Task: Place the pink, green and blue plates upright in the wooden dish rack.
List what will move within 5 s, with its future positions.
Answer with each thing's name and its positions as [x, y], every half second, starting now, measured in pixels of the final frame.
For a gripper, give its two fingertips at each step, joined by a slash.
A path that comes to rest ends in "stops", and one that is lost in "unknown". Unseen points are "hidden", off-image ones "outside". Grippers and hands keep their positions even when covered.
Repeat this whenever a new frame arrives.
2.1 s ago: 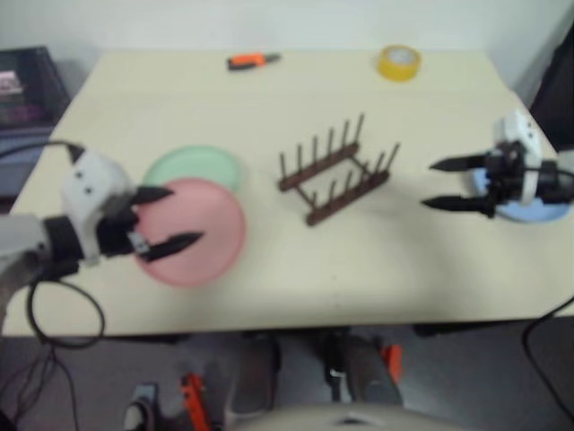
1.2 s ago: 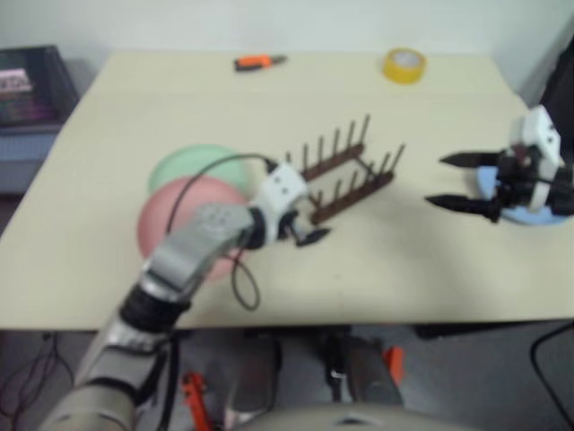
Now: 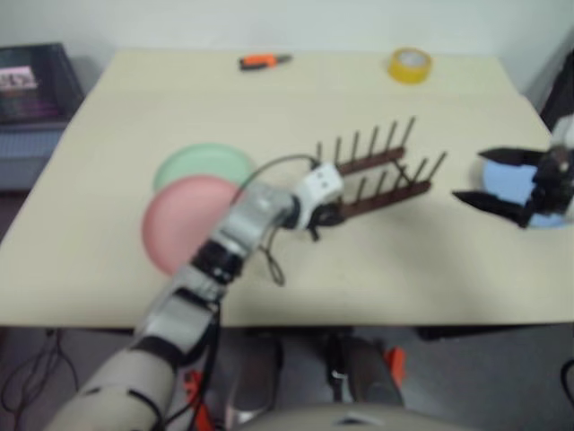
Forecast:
brown wooden dish rack: [376, 176] [397, 184] [408, 191] [412, 194] [412, 194] [407, 193] [391, 187] [385, 175] [378, 163] [373, 157] [371, 155]
pink plate: [199, 228] [197, 229] [195, 230] [196, 230] [199, 230] [192, 232] [186, 234] [185, 235] stops
green plate: [204, 179] [202, 179] [200, 179] [200, 180] [203, 181] [196, 182] [189, 186] [187, 186] [185, 187] stops
blue plate: [532, 191] [530, 189] [526, 186] [525, 185] [525, 187] [520, 184] [505, 180] stops
left gripper: [339, 212]/[346, 218] [352, 216]/[360, 224] [361, 218]/[367, 228] [362, 221]/[367, 235] [358, 238]/[360, 249] [376, 236]/[379, 243] [359, 218]/[363, 223] [357, 208]/[361, 212] [355, 198]/[360, 202] [346, 187]/[350, 191] [285, 158]/[300, 173]
right gripper: [477, 154]/[450, 193] [486, 157]/[458, 196] [489, 158]/[461, 199] [486, 183]/[464, 214] [476, 242]/[469, 249] [453, 234]/[450, 238] [429, 215]/[426, 219] [419, 200]/[416, 205] [409, 186]/[405, 190] [400, 182]/[395, 186] [366, 186]/[359, 203]

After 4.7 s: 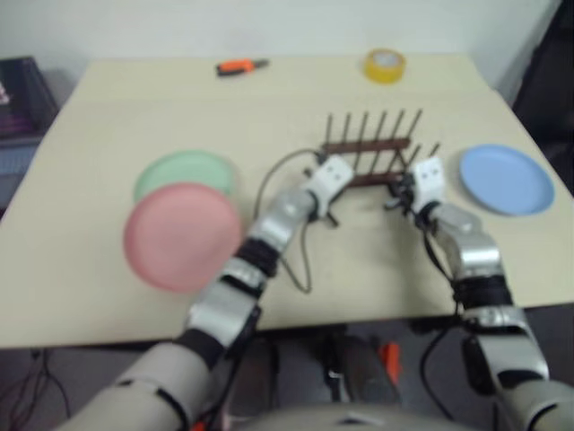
brown wooden dish rack: [373, 156] [370, 154] [379, 156] [382, 156] [381, 156] [379, 157] [378, 156] [377, 155] [374, 155] [373, 155] [385, 158]
pink plate: [183, 236] [178, 235] [184, 233] [187, 233] [199, 233] [230, 165] [260, 124] [271, 132] [264, 133] [267, 109] [395, 0]
green plate: [185, 187] [180, 186] [187, 183] [189, 181] [188, 181] [187, 183] [186, 183] [185, 183] [182, 184] [181, 184] [196, 180]
blue plate: [507, 180] [503, 177] [513, 181] [516, 183] [515, 183] [512, 183] [510, 183] [509, 182] [506, 180] [505, 180] [518, 189]
left gripper: [343, 184]/[347, 189] [247, 140]/[269, 162] [133, 209]/[175, 220] [117, 243]/[163, 244] [147, 238]/[170, 235] [173, 158]/[181, 156] [205, 116]/[212, 114] [217, 120]/[227, 119] [194, 88]/[224, 88] [159, 75]/[203, 85] [219, 166]/[243, 208]
right gripper: [395, 181]/[388, 187] [346, 189]/[340, 214] [338, 169]/[329, 203] [332, 162]/[323, 201] [329, 164]/[321, 204] [306, 157]/[304, 209] [283, 161]/[283, 212] [277, 171]/[278, 208] [275, 175]/[276, 195] [280, 158]/[281, 164] [398, 0]/[396, 0]

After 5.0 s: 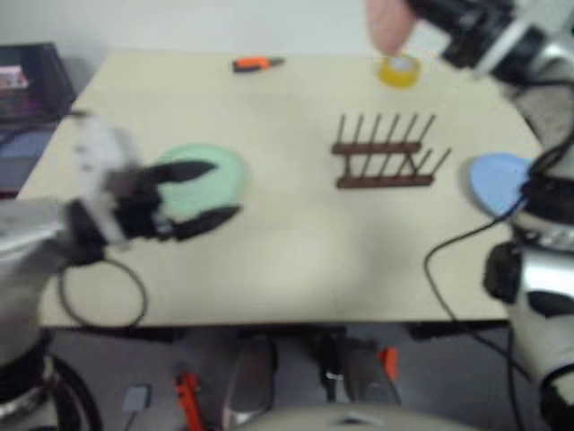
brown wooden dish rack: [385, 158] [371, 156] [369, 155] [369, 155] [367, 155] [372, 156] [377, 157] [375, 157] [373, 156] stops
pink plate: [395, 0] [434, 55] [435, 77] [429, 104] [426, 117] [434, 118] [438, 120] [434, 119] [432, 119] stops
green plate: [196, 180] [179, 184] [176, 185] [176, 185] [174, 186] [179, 184] [190, 181] [196, 162] [213, 124] [223, 110] [225, 117]
blue plate: [518, 189] [504, 181] [502, 180] [502, 180] [501, 179] [507, 182] [510, 185] [507, 183] [506, 181] stops
left gripper: [219, 166]/[243, 208] [264, 180]/[282, 221] [270, 185]/[286, 225] [266, 186]/[282, 226] [187, 152]/[216, 182] [128, 161]/[158, 167] [148, 186]/[162, 183] [154, 158]/[161, 156] [161, 102]/[167, 99] [174, 82]/[181, 79] [182, 89]/[189, 85]
right gripper: [398, 0]/[396, 0] [442, 67]/[438, 70] [442, 89]/[438, 92] [454, 87]/[438, 96] [455, 55]/[433, 88] [382, 87]/[366, 138] [331, 130]/[319, 182] [315, 139]/[304, 191] [267, 147]/[261, 196] [241, 157]/[239, 191] [243, 167]/[242, 181]

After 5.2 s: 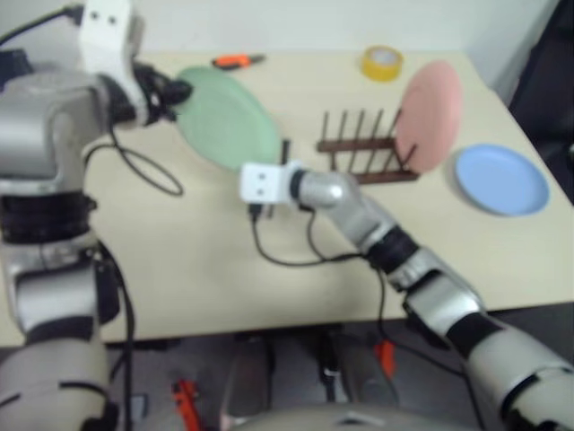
brown wooden dish rack: [370, 154] [369, 155] [385, 159] [366, 155] [368, 155] [368, 155] [370, 154] [371, 154] [374, 154] [368, 154] [368, 154]
pink plate: [429, 117] [428, 117] [446, 123] [427, 117] [427, 117] [427, 117] [430, 118] [431, 118] [435, 119] [427, 118] [427, 118]
green plate: [226, 120] [255, 90] [352, 0] [422, 48] [405, 63] [397, 89] [388, 109] [389, 113] [391, 114] [385, 112] [384, 112]
blue plate: [501, 180] [501, 179] [518, 189] [499, 179] [500, 180] [500, 180] [501, 180] [503, 180] [506, 181] [499, 177] [500, 175]
left gripper: [186, 92]/[193, 88] [158, 76]/[192, 101] [207, 179]/[226, 215] [253, 186]/[265, 224] [250, 194]/[264, 231] [246, 198]/[260, 235] [245, 201]/[258, 238] [254, 200]/[267, 238] [292, 198]/[302, 236] [300, 199]/[311, 237] [298, 206]/[309, 242]
right gripper: [243, 171]/[243, 177] [269, 125]/[269, 131] [353, 0]/[351, 3] [421, 61]/[417, 65] [410, 70]/[406, 74] [403, 95]/[399, 98] [414, 87]/[399, 93] [441, 88]/[425, 100] [498, 169]/[477, 189] [485, 190]/[466, 215] [478, 194]/[474, 200]

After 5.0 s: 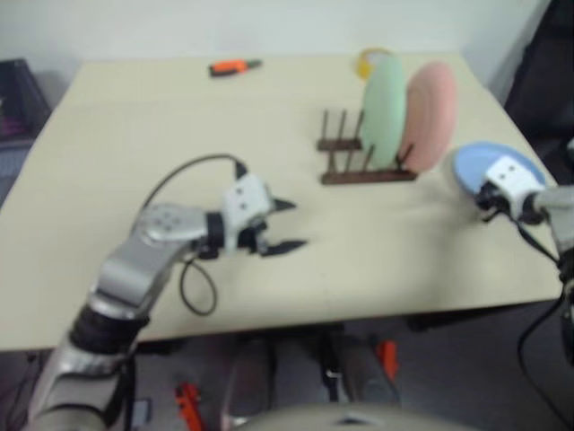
blue plate: [500, 175] [511, 184] [552, 156] [509, 7] [350, 17] [347, 51] [350, 77] [347, 119] [345, 118] [343, 118] [340, 118]
left gripper: [298, 206]/[309, 242] [308, 183]/[319, 223] [326, 183]/[332, 226] [292, 129]/[311, 170] [239, 147]/[267, 178] [237, 152]/[266, 182] [234, 156]/[264, 186] [231, 159]/[262, 189] [204, 146]/[235, 179] [177, 133]/[207, 169] [143, 125]/[173, 163]
right gripper: [478, 194]/[474, 200] [490, 200]/[485, 206] [533, 164]/[528, 168] [523, 0]/[519, 0] [361, 0]/[357, 0] [352, 32]/[347, 35] [353, 59]/[349, 62] [361, 79]/[349, 83] [412, 98]/[400, 109] [464, 117]/[452, 136] [498, 133]/[485, 154]

